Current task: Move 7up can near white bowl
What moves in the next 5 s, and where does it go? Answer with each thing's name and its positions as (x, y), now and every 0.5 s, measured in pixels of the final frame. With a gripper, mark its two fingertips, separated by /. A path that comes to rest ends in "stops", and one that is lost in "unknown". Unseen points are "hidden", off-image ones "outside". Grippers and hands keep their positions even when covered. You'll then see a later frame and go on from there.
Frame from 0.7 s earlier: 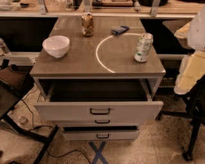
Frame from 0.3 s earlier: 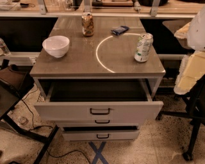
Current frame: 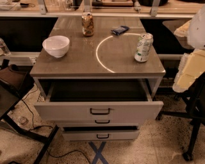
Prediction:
white robot gripper with yellow fingers: (177, 89)/(176, 33) (175, 78)/(185, 31) (173, 69)/(192, 28) (170, 62)/(198, 25) (169, 60)/(200, 24) (162, 56)/(192, 26) (156, 53)/(184, 29) (149, 52)/(176, 31) (143, 53)/(169, 32) (136, 53)/(159, 35) (133, 49)/(148, 37)

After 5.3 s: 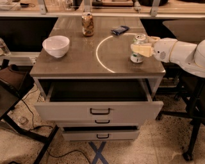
white and green 7up can: (139, 48) (138, 47) (136, 44) (124, 43) (111, 43) (99, 43) (87, 46) (81, 47) (77, 49) (76, 50) (75, 52)
white robot gripper with yellow fingers: (132, 47)/(143, 38) (131, 46)/(141, 37) (129, 43)/(140, 33) (116, 42)/(127, 32) (103, 41)/(114, 31) (91, 42)/(102, 32) (78, 45)/(89, 34) (72, 47)/(83, 35) (68, 49)/(79, 38) (67, 50)/(78, 39) (66, 51)/(77, 41)

